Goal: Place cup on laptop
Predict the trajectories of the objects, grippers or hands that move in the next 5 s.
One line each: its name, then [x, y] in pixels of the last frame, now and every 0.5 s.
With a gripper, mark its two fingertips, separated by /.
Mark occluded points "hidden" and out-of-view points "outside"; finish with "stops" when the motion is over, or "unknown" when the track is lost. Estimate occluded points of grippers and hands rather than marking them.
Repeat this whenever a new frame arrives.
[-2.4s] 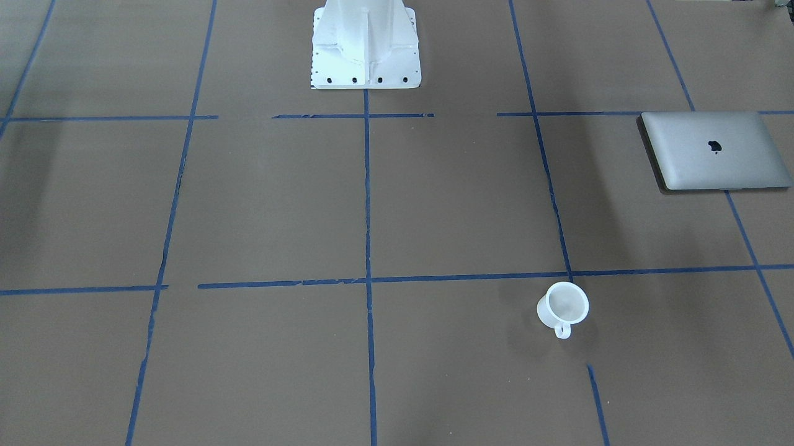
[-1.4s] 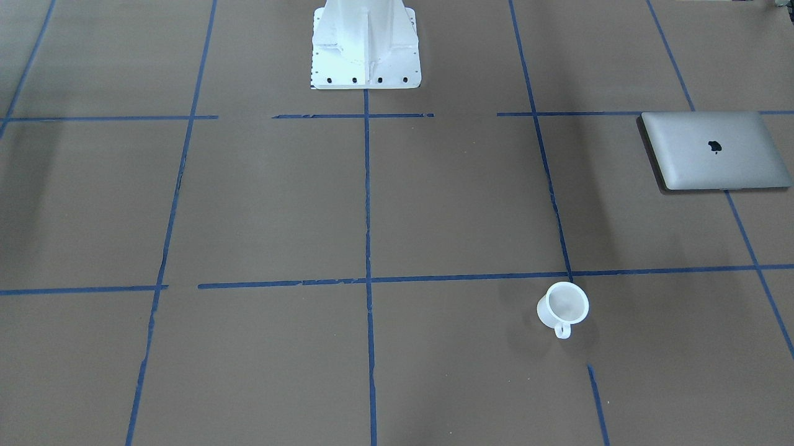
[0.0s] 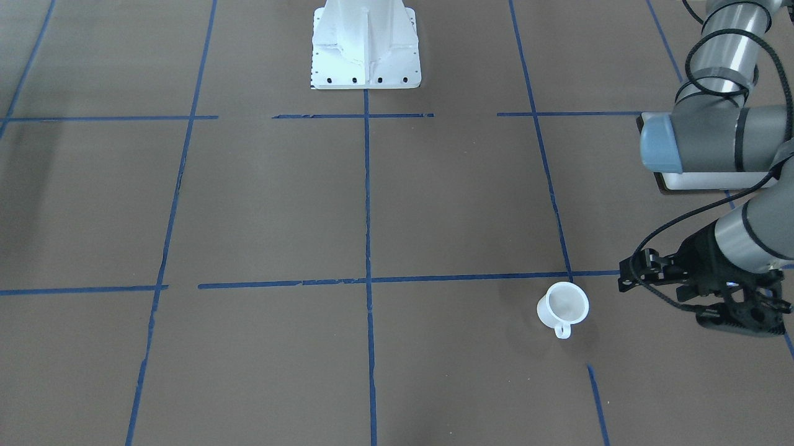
white cup with handle: [563, 307] [563, 307] [563, 307] [561, 303] [557, 297] [570, 297] [634, 254] [701, 203] [737, 154] [756, 129] [750, 135]
robot's left gripper: [677, 295]/[624, 285] [615, 339]/[564, 332] [589, 338]/[541, 333] [576, 332]/[538, 328] [554, 324]/[546, 323] [566, 328]/[558, 327] [618, 309]/[609, 308] [713, 235]/[704, 234] [754, 173]/[746, 172] [759, 154]/[751, 153] [752, 160]/[746, 160]

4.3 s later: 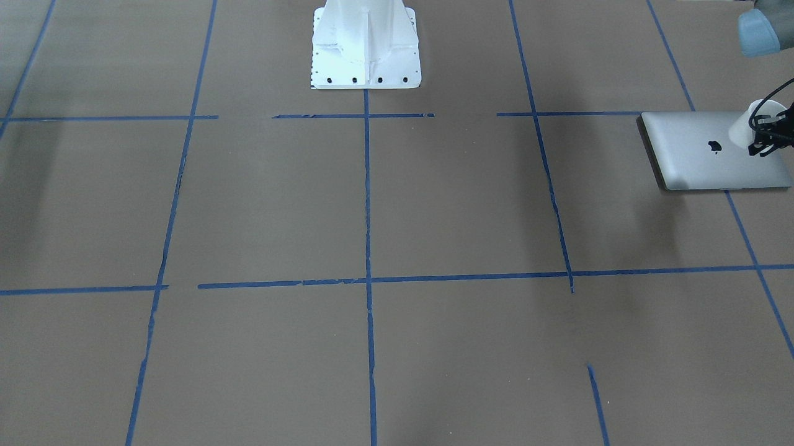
white cup with handle: [758, 125] [754, 134] [745, 136] [735, 137] [728, 138] stops
robot's left gripper: [758, 154]/[750, 153] [758, 159]/[752, 159] [739, 161]/[733, 160] [733, 159]/[725, 159] [743, 159]/[716, 159] [756, 160]/[717, 157] outside/[793, 145] outside stops

